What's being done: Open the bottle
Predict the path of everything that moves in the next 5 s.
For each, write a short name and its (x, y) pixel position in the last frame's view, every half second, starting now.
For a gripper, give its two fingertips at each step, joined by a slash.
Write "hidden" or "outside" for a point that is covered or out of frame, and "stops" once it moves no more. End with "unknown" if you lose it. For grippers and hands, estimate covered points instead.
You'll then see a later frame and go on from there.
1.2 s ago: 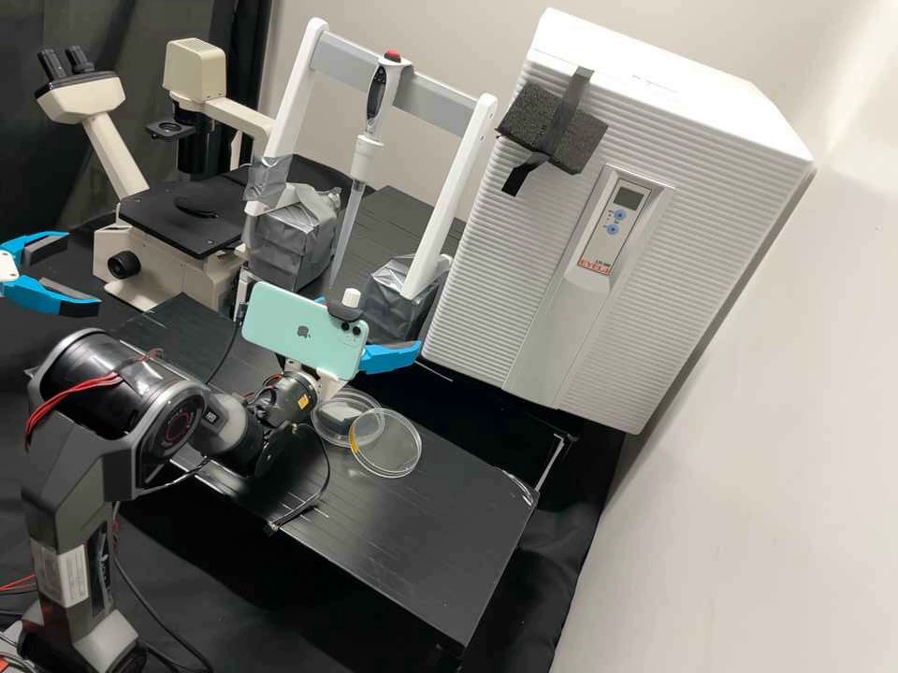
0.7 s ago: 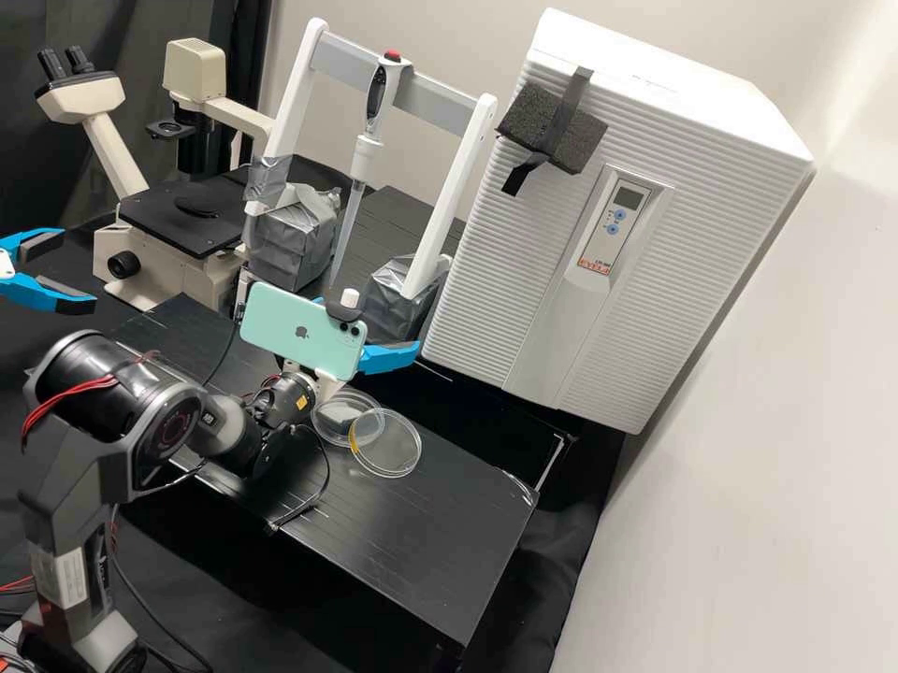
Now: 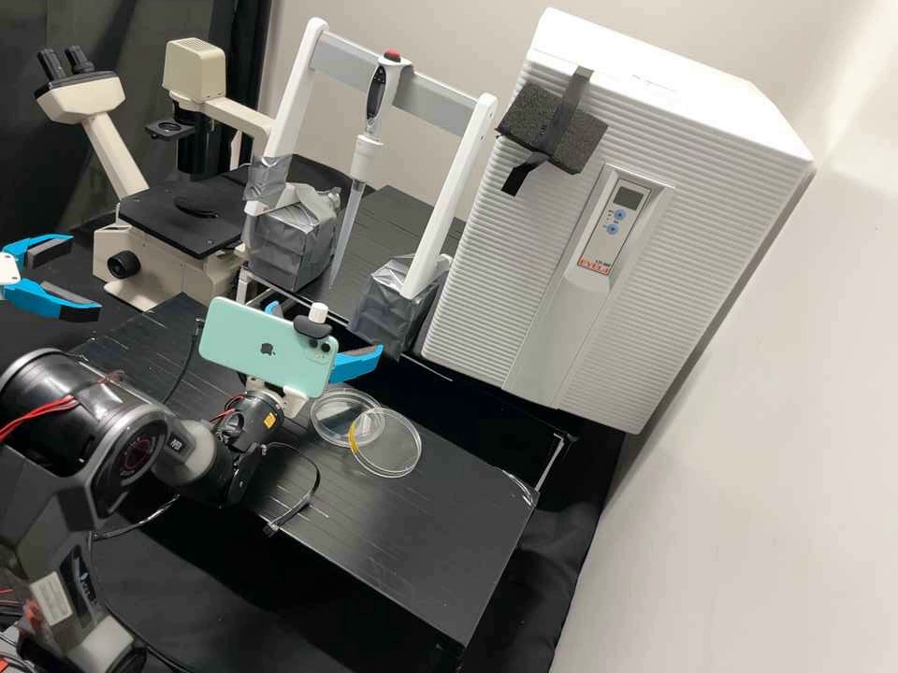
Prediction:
robot's right gripper: (381, 357)/(258, 304) (369, 358)/(246, 307) (336, 328)/(305, 314) (339, 335)/(309, 321) (335, 333)/(305, 319) (333, 331)/(303, 317) (329, 322)/(299, 309) (327, 319)/(296, 306) (324, 298)/(292, 285) (293, 324)/(257, 314) (270, 345)/(235, 338)

